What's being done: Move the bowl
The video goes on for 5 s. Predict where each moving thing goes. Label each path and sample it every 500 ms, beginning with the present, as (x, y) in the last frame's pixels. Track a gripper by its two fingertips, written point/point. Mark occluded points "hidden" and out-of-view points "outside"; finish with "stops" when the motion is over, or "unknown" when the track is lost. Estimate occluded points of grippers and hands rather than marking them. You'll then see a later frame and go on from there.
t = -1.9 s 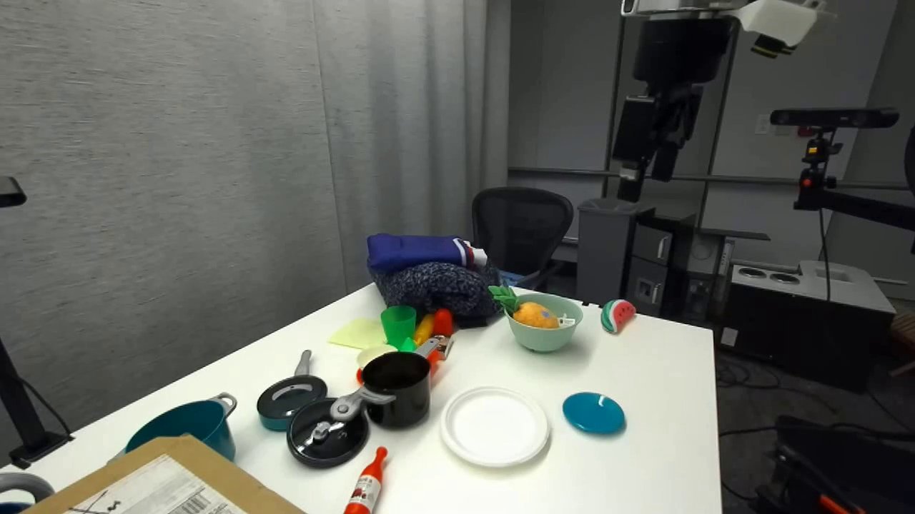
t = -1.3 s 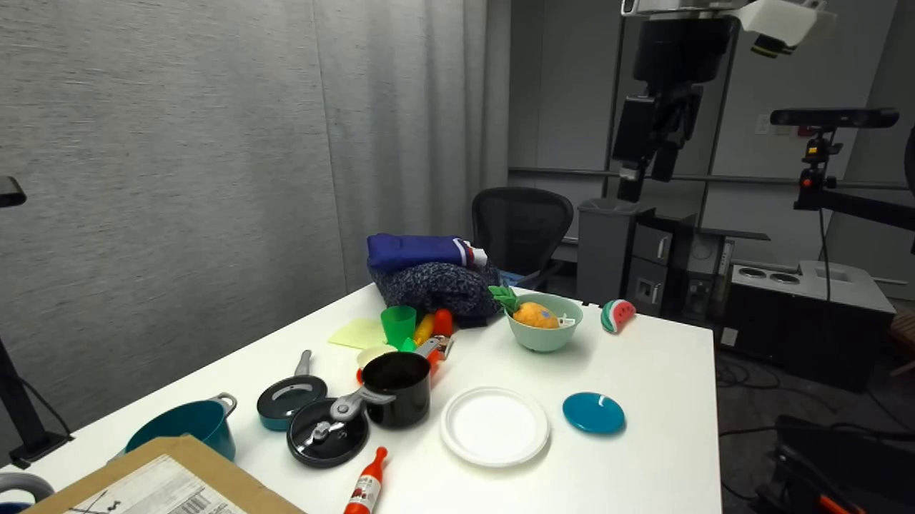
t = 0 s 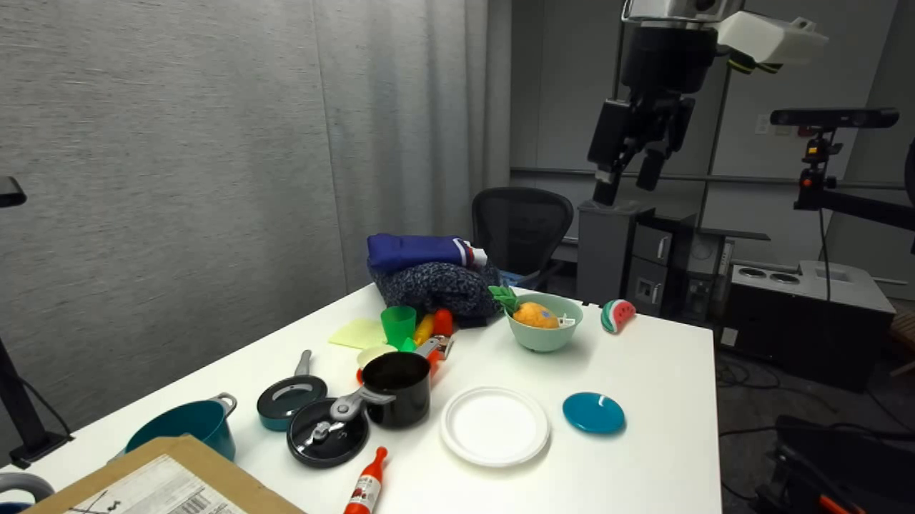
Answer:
gripper: (643, 186)/(604, 200) (643, 186)/(604, 200) (643, 186)/(604, 200) (642, 187)/(607, 203) (641, 189)/(605, 205) (641, 190)/(604, 205) (641, 190)/(604, 205) (641, 190)/(604, 205) (621, 204)/(595, 225) (580, 222)/(550, 238) (579, 232)/(548, 248)

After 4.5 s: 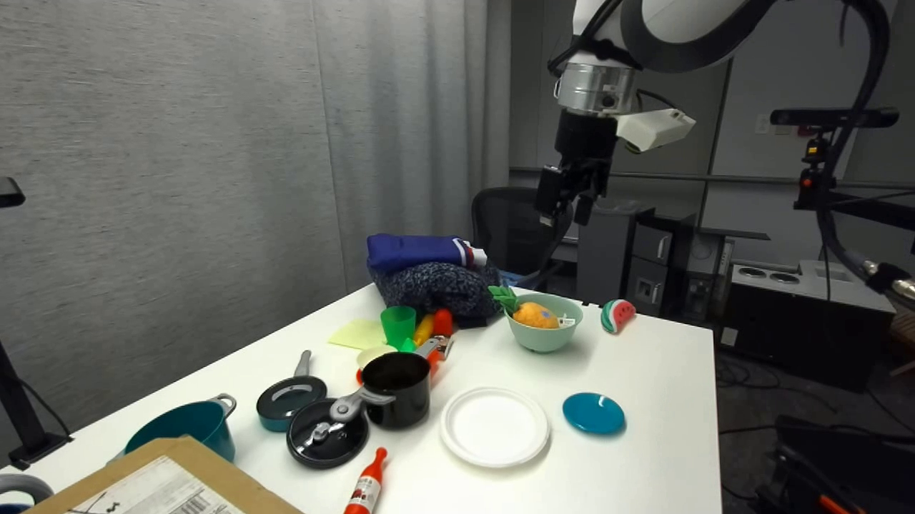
plush toy pineapple: (530, 313) (530, 313) (530, 313) (530, 313) (530, 313) (529, 311) (528, 309) (526, 307) (527, 309) (528, 325) (519, 332)
gripper: (579, 222)/(549, 238) (578, 235)/(546, 251) (548, 272)/(508, 286) (547, 271)/(508, 285) (572, 307)/(546, 334) (555, 330)/(533, 355) (554, 308)/(544, 333) (552, 305)/(536, 326) (543, 321)/(524, 340) (527, 360)/(509, 383) (523, 366)/(509, 388)

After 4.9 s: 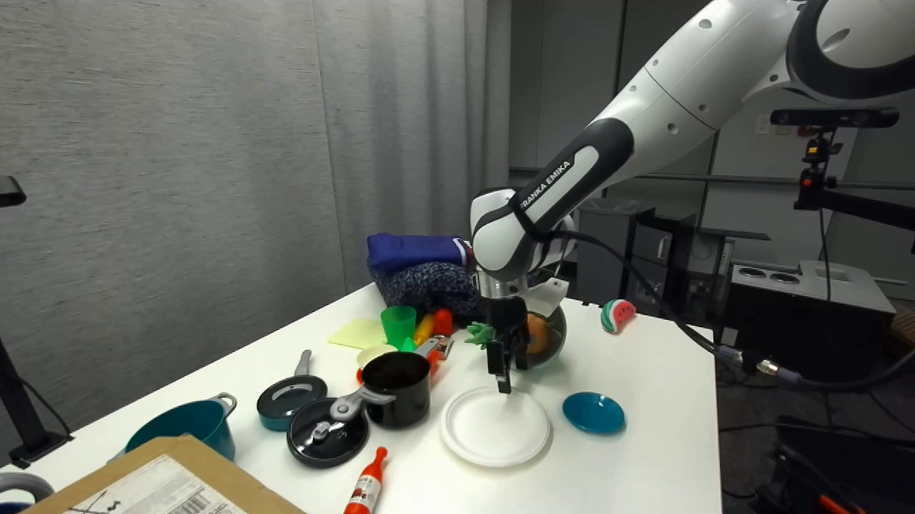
mint green bowl: (529, 334) (544, 323) (553, 316) (553, 316) (553, 316) (553, 316) (550, 317) (540, 321) (530, 327) (514, 346) (499, 351)
plush toy pineapple: (516, 334) (534, 319) (545, 310) (545, 310) (545, 310) (545, 311) (541, 316) (531, 326) (520, 336) (505, 350) (488, 347)
gripper: (523, 369)/(508, 391) (544, 315)/(528, 336) (557, 314)/(537, 334) (555, 300)/(534, 318) (568, 283)/(549, 294) (559, 305)/(556, 307) (549, 317)/(549, 317) (546, 341)/(546, 341) (537, 357)/(537, 357) (526, 378)/(526, 378) (506, 362)/(506, 362)

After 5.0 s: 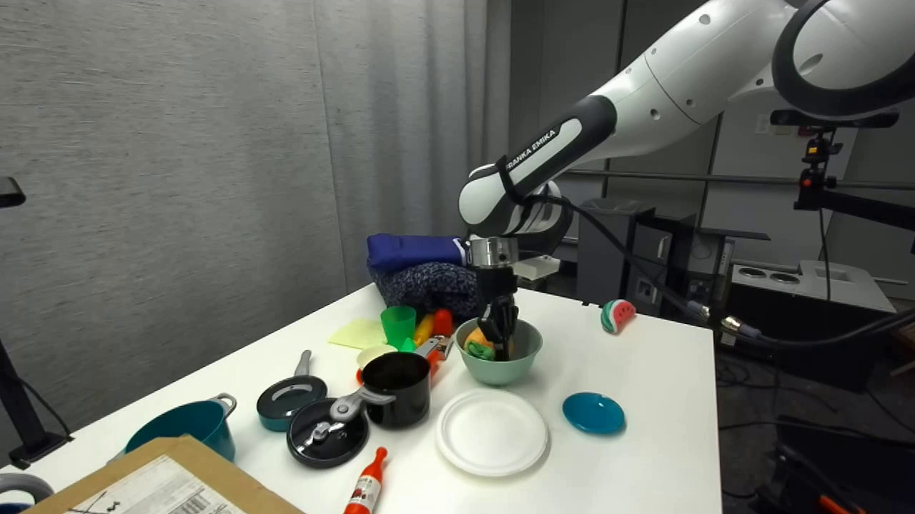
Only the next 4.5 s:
mint green bowl: (499, 351) (494, 345) (493, 344) (493, 344) (495, 351) (506, 359) (520, 368) (534, 376) stops
plush toy pineapple: (488, 347) (493, 342) (495, 341) (492, 343) (492, 352) (502, 361) (517, 370) (531, 379) stops
white plate: (490, 431) (490, 431) (490, 431) (490, 431) (490, 431) (490, 438) (489, 446) (488, 455) stops
gripper: (506, 362)/(506, 362) (506, 320)/(506, 320) (502, 310)/(502, 310) (494, 329)/(494, 329) (490, 350)/(490, 350) (508, 363)/(508, 363) (522, 378)/(522, 379) (531, 382)/(531, 383) (526, 361)/(526, 362) (527, 313)/(527, 313)

